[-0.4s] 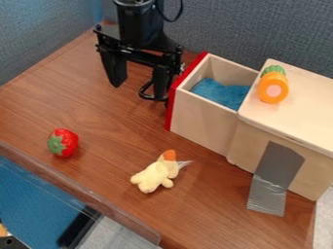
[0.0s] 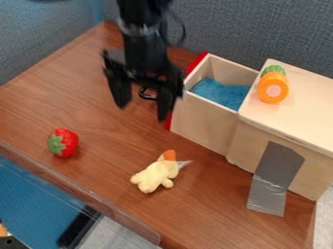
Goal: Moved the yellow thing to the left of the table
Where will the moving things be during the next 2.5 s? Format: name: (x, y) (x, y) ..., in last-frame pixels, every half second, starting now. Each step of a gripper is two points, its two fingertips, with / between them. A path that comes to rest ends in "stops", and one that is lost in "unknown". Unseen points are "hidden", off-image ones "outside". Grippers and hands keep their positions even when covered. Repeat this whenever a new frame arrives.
yellow plush duck: (157, 172) (157, 172) (160, 171) (125, 152) (79, 124) (43, 102)
black robot gripper: (122, 108)/(162, 120) (135, 150)/(170, 168) (151, 166)/(183, 186) (129, 147)/(147, 160) (83, 121)/(99, 131) (46, 99)/(60, 108)

